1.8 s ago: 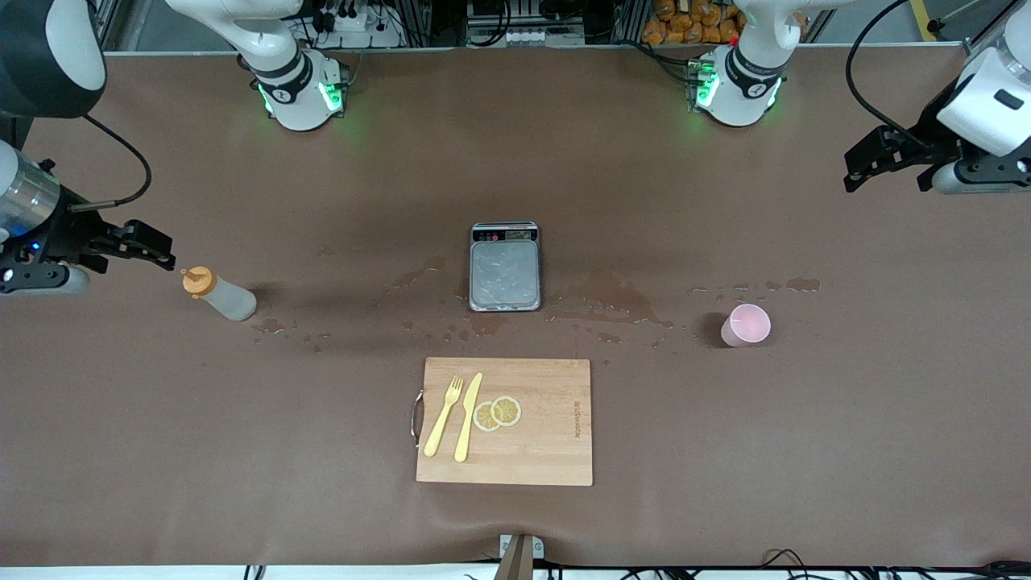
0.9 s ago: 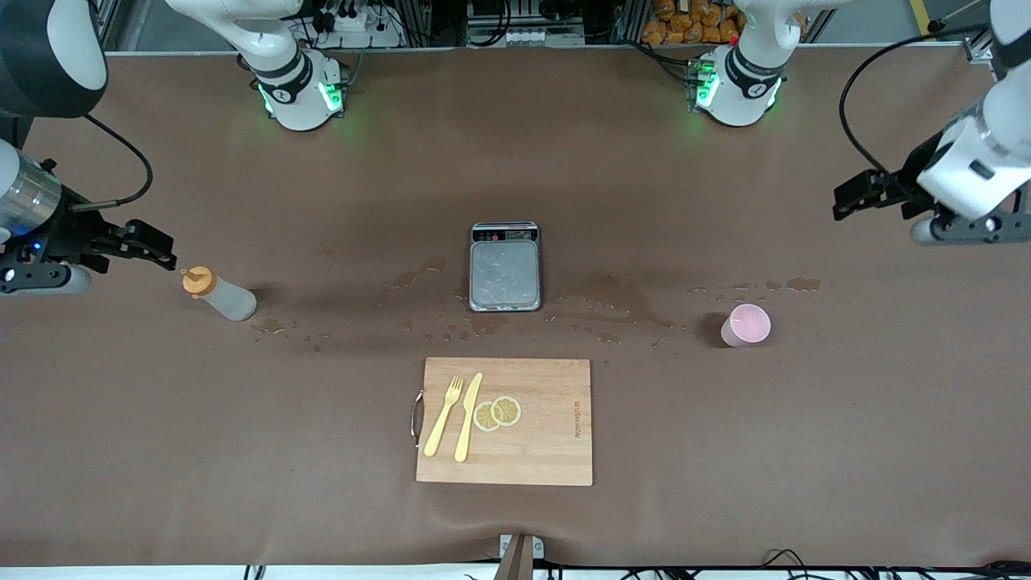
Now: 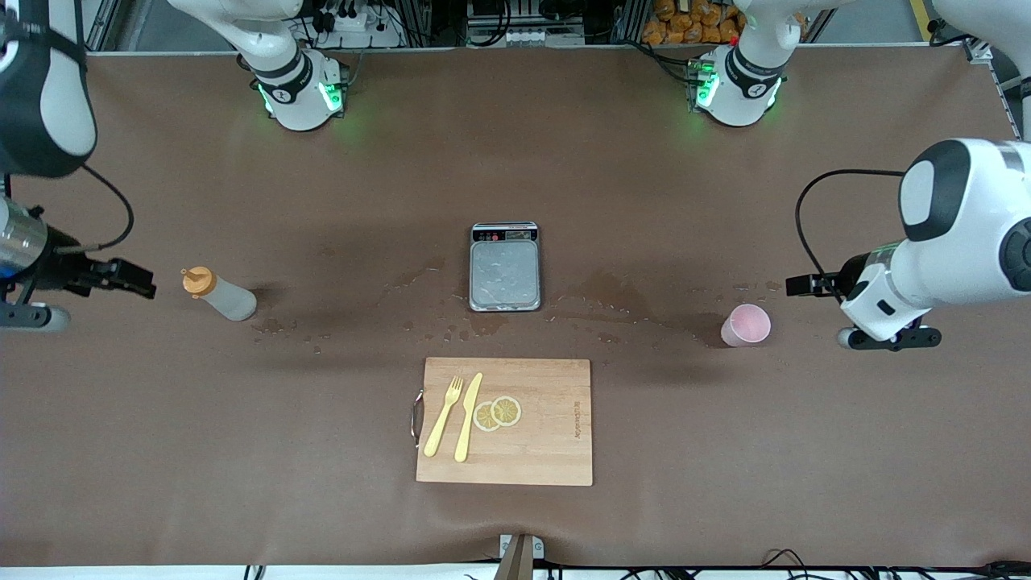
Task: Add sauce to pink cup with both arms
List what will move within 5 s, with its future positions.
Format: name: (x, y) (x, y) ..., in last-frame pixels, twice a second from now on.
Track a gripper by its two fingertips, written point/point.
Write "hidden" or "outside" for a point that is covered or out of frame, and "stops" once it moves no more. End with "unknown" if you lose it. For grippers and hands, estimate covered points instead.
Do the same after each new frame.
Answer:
pink cup: (746, 325) (746, 325) (746, 325) (746, 325) (746, 326) (748, 329) (750, 333) (753, 337) (732, 332) (675, 307) (605, 283)
robot's left gripper: (790, 290)/(841, 288) (760, 320)/(807, 319) (748, 327)/(793, 325) (785, 332)/(832, 329) (763, 321)/(807, 320) (741, 325)/(784, 326) (750, 329)/(768, 329) (767, 341)/(769, 341) (747, 343)/(749, 343) (685, 303)/(688, 303) (620, 277)/(622, 277)
robot's right gripper: (90, 290)/(150, 292) (85, 320)/(139, 326) (70, 319)/(117, 333) (102, 302)/(130, 327) (127, 291)/(142, 325) (159, 280)/(163, 317) (180, 283)/(177, 323) (198, 280)/(196, 320) (203, 278)/(203, 318) (219, 278)/(221, 318) (238, 285)/(240, 309)

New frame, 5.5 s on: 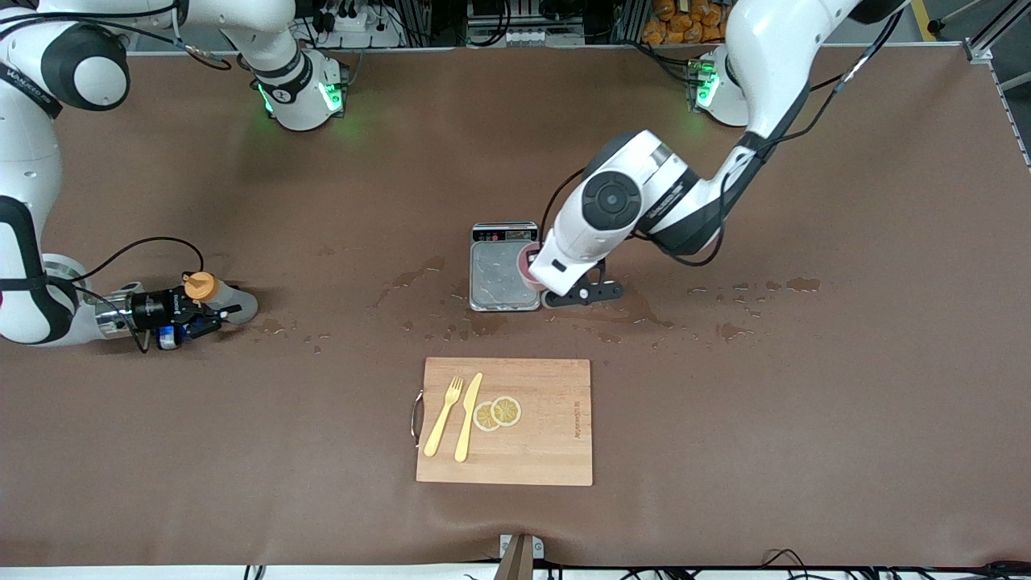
pink cup: (536, 266) hidden hidden (491, 287) stops
sauce bottle with orange cap: (224, 298) (226, 301) (222, 303) (220, 304) (229, 303) (245, 301) (291, 299) (338, 298) (379, 296) (396, 293) (413, 290)
robot's left gripper: (552, 266)/(555, 266) (515, 274)/(517, 273) (506, 282)/(508, 282) (495, 285)/(515, 280) (482, 284)/(525, 274) (494, 276)/(541, 265) (608, 324)/(660, 309) (708, 327)/(763, 315) (783, 278)/(845, 276) (840, 234)/(906, 235) (845, 227)/(910, 227)
robot's right gripper: (239, 288)/(241, 306) (241, 290)/(243, 309) (236, 293)/(239, 313) (235, 291)/(240, 312) (239, 290)/(246, 312) (252, 285)/(259, 308) (291, 281)/(298, 306) (326, 280)/(330, 305) (374, 277)/(374, 300) (384, 276)/(383, 298) (395, 275)/(395, 296)

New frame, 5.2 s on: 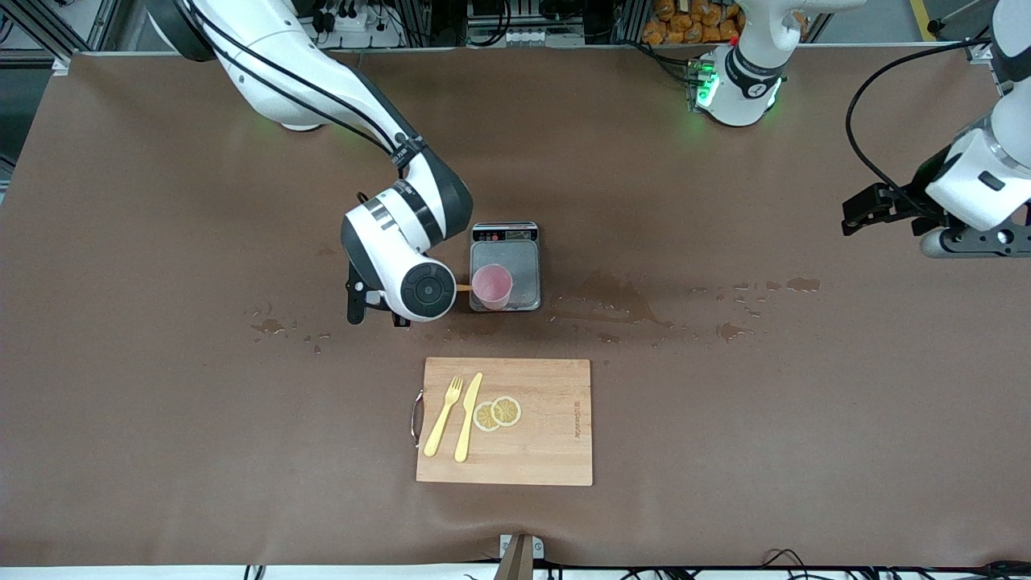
sauce bottle with orange cap: (419, 288) (418, 290) (405, 294) (362, 296) (303, 294) (243, 294) (219, 294) (218, 296) (221, 297) (230, 298) (230, 298)
robot's left gripper: (847, 230)/(911, 230) (872, 234)/(935, 233) (858, 235)/(923, 236) (862, 242)/(927, 243) (857, 243)/(922, 244) (851, 242)/(915, 244) (840, 240)/(905, 244) (843, 239)/(909, 244) (840, 239)/(906, 244) (809, 233)/(875, 239) (844, 239)/(906, 243)
robot's right gripper: (397, 276)/(396, 296) (395, 278)/(394, 297) (390, 281)/(390, 300) (348, 284)/(351, 304) (288, 284)/(294, 304) (245, 281)/(252, 301) (220, 279)/(227, 300) (226, 282)/(231, 302) (238, 281)/(243, 302) (237, 278)/(244, 306) (211, 278)/(221, 318)

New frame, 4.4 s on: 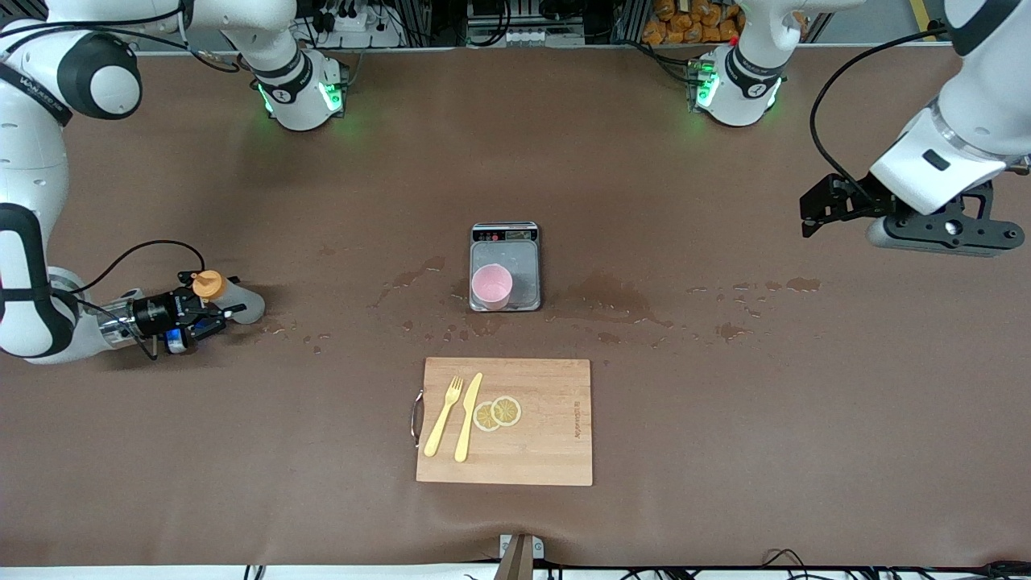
robot's left gripper: (806, 232)/(875, 239) (846, 239)/(908, 243) (844, 239)/(906, 244) (837, 238)/(900, 243) (845, 239)/(908, 243) (847, 239)/(912, 244) (854, 239)/(920, 242) (841, 226)/(907, 232) (851, 224)/(920, 228) stops
robot's right gripper: (238, 279)/(244, 304) (222, 277)/(231, 316) (169, 279)/(181, 321) (156, 280)/(173, 322) (188, 272)/(219, 310) (211, 266)/(245, 299) (198, 268)/(233, 299) (165, 266)/(220, 271) (152, 276)/(206, 270) (173, 251)/(230, 241) (173, 252)/(234, 241)

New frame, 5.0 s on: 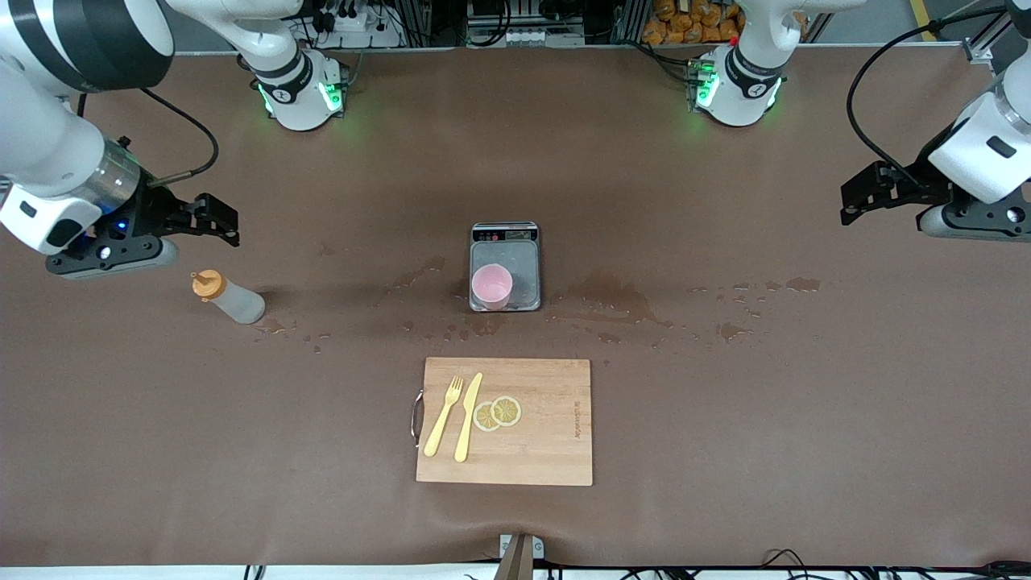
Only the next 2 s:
robot's right gripper: (175, 252)/(235, 241) (149, 255)/(214, 241) (116, 263)/(182, 241) stops

